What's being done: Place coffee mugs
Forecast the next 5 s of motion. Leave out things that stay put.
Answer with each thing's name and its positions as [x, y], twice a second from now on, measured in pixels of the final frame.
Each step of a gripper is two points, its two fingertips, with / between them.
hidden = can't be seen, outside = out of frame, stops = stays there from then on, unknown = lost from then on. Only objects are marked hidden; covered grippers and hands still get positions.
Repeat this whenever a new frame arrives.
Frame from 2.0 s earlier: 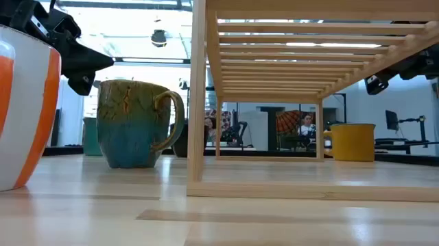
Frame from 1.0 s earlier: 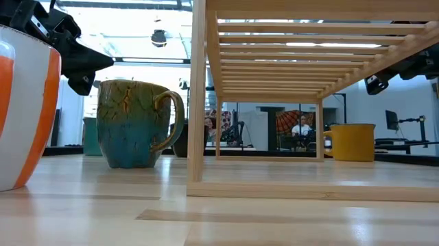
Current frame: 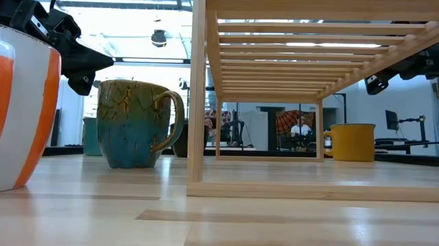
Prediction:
blue and olive glazed mug: [138, 124] [138, 124] [138, 124] [138, 124] [138, 124] [136, 122] [144, 50] hidden hidden hidden hidden
robot's left gripper: [111, 62]/[111, 62] [115, 47]/[115, 47] [134, 20]/[134, 18] [132, 60]/[139, 47] [128, 97]/[139, 87] [124, 114]/[128, 110] [135, 59]/[136, 58] [198, 12]/[198, 11] [222, 42]/[223, 42] [225, 55]/[225, 54] [226, 57]/[228, 55]

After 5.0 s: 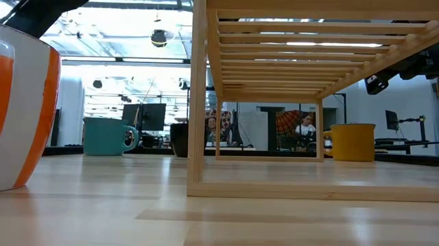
yellow mug: [350, 142] [350, 142] [350, 142] [350, 142] [350, 142] [350, 142] [350, 142] [350, 142] [350, 142] [351, 139] [352, 131]
robot's left gripper: [226, 57]/[228, 55] [227, 57]/[232, 53] [232, 54]/[238, 47] [230, 15]/[236, 5] outside outside outside outside outside stops
robot's right gripper: [349, 65]/[347, 68] [349, 65]/[347, 68] [349, 65]/[347, 68] [349, 65]/[347, 68] [349, 65]/[347, 68] [349, 65]/[347, 68] outside/[349, 2] [345, 58]/[347, 59] [362, 105]/[379, 107] [358, 130]/[377, 130] [363, 143]/[381, 144]

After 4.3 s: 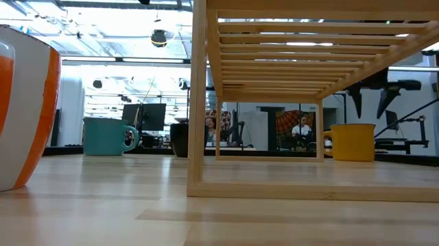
yellow mug: [350, 142] [352, 134] [353, 126] [355, 118] hidden hidden hidden hidden hidden hidden hidden
robot's left gripper: outside outside outside outside outside outside outside outside outside outside [178, 2]/outside
robot's right gripper: [354, 123]/[372, 124] [364, 138]/[383, 138] [363, 143]/[375, 143] [370, 114]/[372, 114] [331, 47]/[333, 48] [313, 47]/[314, 48] [297, 60]/[298, 61] [291, 62]/[293, 64] [290, 59]/[294, 64] [297, 44]/[304, 54] [295, 10]/[301, 23]

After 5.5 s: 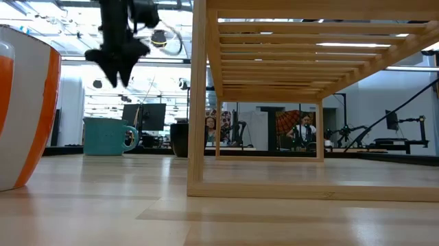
teal mug: [108, 137] [108, 137] [107, 137] [98, 135] [115, 72] [134, 10] hidden hidden hidden hidden hidden
robot's left gripper: [118, 87]/[126, 86] [111, 115]/[120, 115] [102, 131]/[111, 133] [108, 130]/[108, 130] [122, 65]/[123, 65] outside outside outside [228, 13]/[228, 12] [240, 11]/[239, 7] [251, 2]/outside
robot's right gripper: [291, 16]/[297, 28] [290, 18]/[297, 31] [290, 19]/[297, 31] [290, 19]/[297, 31] [290, 18]/[296, 30] [289, 17]/[296, 29] [285, 8]/[292, 23] stops

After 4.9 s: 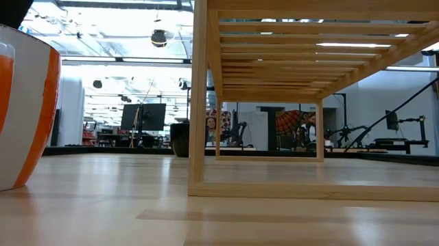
robot's left gripper: [250, 1]/outside [255, 6]/outside [253, 8]/outside [264, 0]/outside outside outside [176, 7]/[176, 7] [182, 33]/[182, 33] [198, 43]/[198, 43] [206, 48]/[206, 48] [187, 47]/[187, 47]

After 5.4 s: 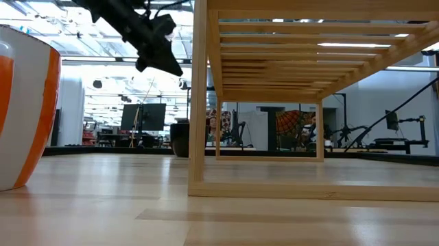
robot's left gripper: [182, 73]/[182, 73] [175, 50]/[175, 50] [174, 49]/[174, 49] stops
robot's right gripper: [284, 9]/[291, 23] outside/[357, 18] outside outside outside outside outside outside outside outside [362, 5]/[363, 6]

